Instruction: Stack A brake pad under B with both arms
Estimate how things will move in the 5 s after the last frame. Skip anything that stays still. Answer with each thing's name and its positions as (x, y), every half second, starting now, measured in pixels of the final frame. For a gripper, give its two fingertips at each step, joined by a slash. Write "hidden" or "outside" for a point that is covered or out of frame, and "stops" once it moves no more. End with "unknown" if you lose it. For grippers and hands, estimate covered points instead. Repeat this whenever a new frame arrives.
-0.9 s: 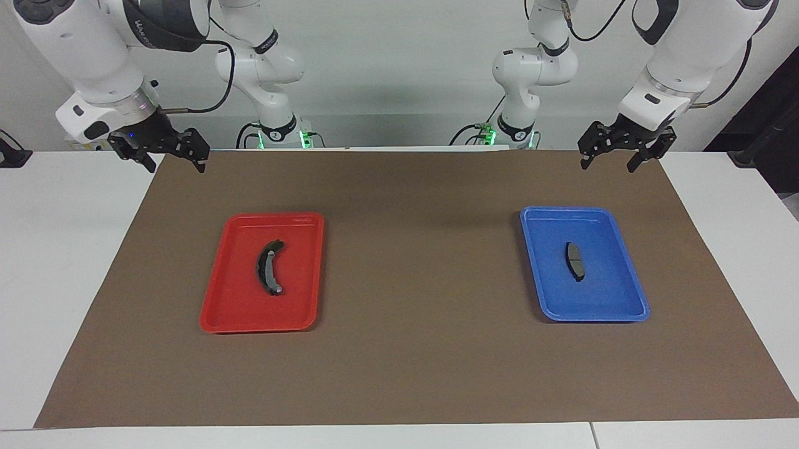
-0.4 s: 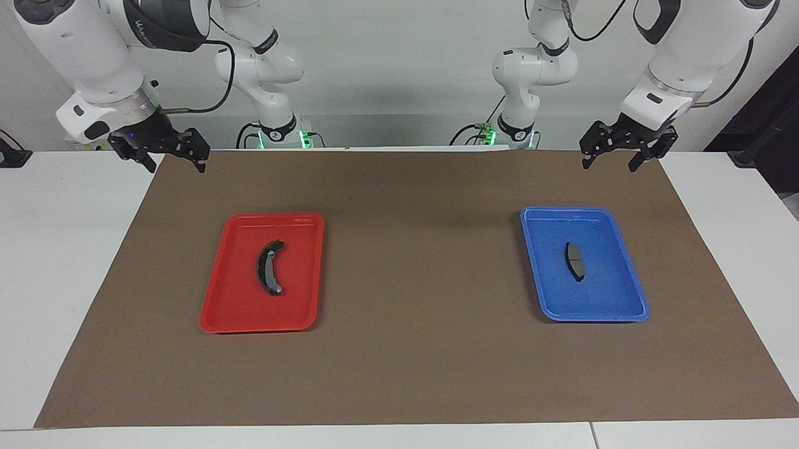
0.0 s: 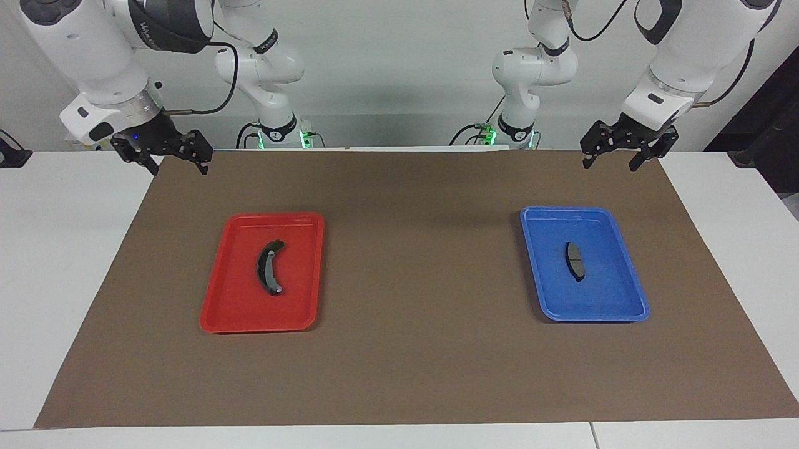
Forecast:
long curved brake shoe: (268, 267) (268, 267) (268, 267) (268, 267) (268, 267) (268, 267) (268, 267) (268, 267) (265, 266) (257, 260) (253, 256)
small flat brake pad: (574, 261) (574, 261) (574, 261) (575, 261) (578, 262) (579, 262) (579, 260) (513, 255) (447, 251) (415, 254) (412, 260)
robot's left gripper: (590, 164)/(633, 166) (593, 196)/(633, 199) (568, 245)/(603, 246) (561, 259)/(594, 261) (566, 261)/(591, 262) (572, 262)/(585, 262) (574, 256)/(589, 257) (501, 252)/(516, 251) (426, 247)/(441, 248) (406, 258)/(420, 258) (405, 262)/(419, 262)
robot's right gripper: (158, 172)/(204, 172) (189, 208)/(231, 208) (219, 236)/(258, 236) (238, 250)/(274, 249) (250, 263)/(284, 262) (255, 267)/(283, 266) (254, 268)/(277, 267) (257, 268)/(274, 267) (255, 266)/(271, 265) (242, 255)/(260, 254) (240, 252)/(257, 250)

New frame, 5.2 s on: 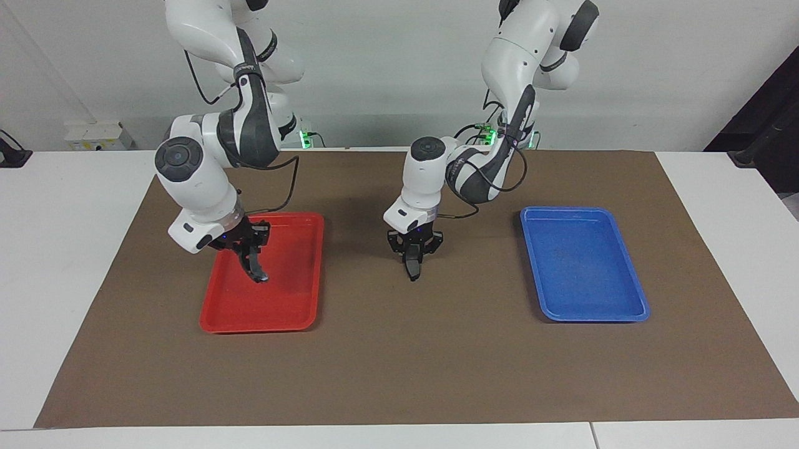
long curved brake shoe: (253, 256) (253, 256) (291, 252) (348, 246) (380, 249) (402, 254) (410, 256) stops
robot's left gripper: (404, 262)/(420, 262) (403, 258)/(437, 257) (444, 239)/(481, 232) (529, 194)/(571, 191) (595, 154)/(638, 153) (593, 158)/(636, 158) stops
robot's right gripper: (240, 252)/(257, 250) (240, 252)/(257, 250) (259, 250)/(276, 249) (333, 240)/(350, 239) (383, 247)/(399, 247) (395, 256)/(410, 255) (398, 255)/(413, 255) (399, 255)/(414, 255) (398, 255)/(414, 255) (377, 255)/(412, 256) (276, 238)/(317, 238)

